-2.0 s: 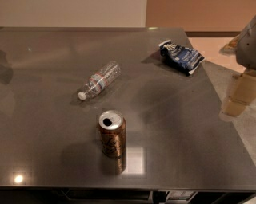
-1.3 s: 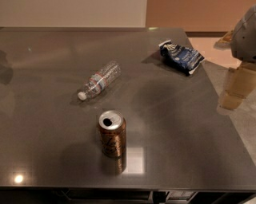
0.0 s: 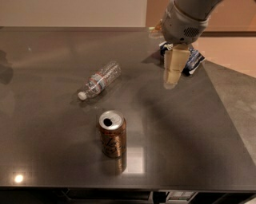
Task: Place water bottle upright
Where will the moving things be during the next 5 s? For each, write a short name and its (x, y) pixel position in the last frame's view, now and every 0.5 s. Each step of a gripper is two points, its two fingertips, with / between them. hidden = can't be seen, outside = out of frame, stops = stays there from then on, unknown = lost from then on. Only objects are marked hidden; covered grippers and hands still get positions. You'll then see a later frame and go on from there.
robot gripper: (150, 35)/(169, 86) (130, 38)/(153, 84) (114, 41)/(140, 83) (101, 45)/(131, 83) (88, 50)/(124, 84) (84, 57)/(122, 87) (82, 63)/(122, 89) (82, 66)/(121, 90) (83, 71)/(120, 93) (90, 77)/(110, 91) (94, 74)/(106, 86)

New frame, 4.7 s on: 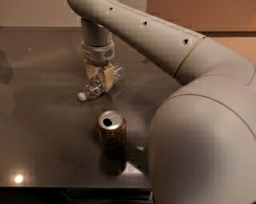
clear plastic water bottle: (103, 82) (104, 76) (105, 70) (106, 65) (104, 61) (103, 57) (102, 55) (103, 56) (105, 58) (107, 60) (108, 63)
robot gripper: (92, 79)/(106, 90) (95, 72)/(106, 84) (97, 65)/(107, 78) (98, 59)/(106, 72) (97, 55)/(102, 68) (96, 51)/(99, 64) (97, 49)/(98, 61) (100, 50)/(100, 61) (103, 52)/(102, 63) (106, 54)/(103, 65) (107, 57)/(104, 68)

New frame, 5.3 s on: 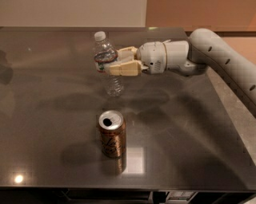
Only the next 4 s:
clear plastic water bottle: (108, 64) (109, 66) (108, 67) (108, 68) (108, 70) (108, 70) (109, 71) (112, 72) (121, 75)
robot gripper: (109, 58)/(105, 69) (109, 59)/(105, 70) (109, 61)/(105, 71) (109, 62)/(105, 72) (109, 63)/(105, 74) (110, 64)/(105, 75) (110, 65)/(106, 76) (111, 60)/(107, 82) (116, 54)/(114, 94)

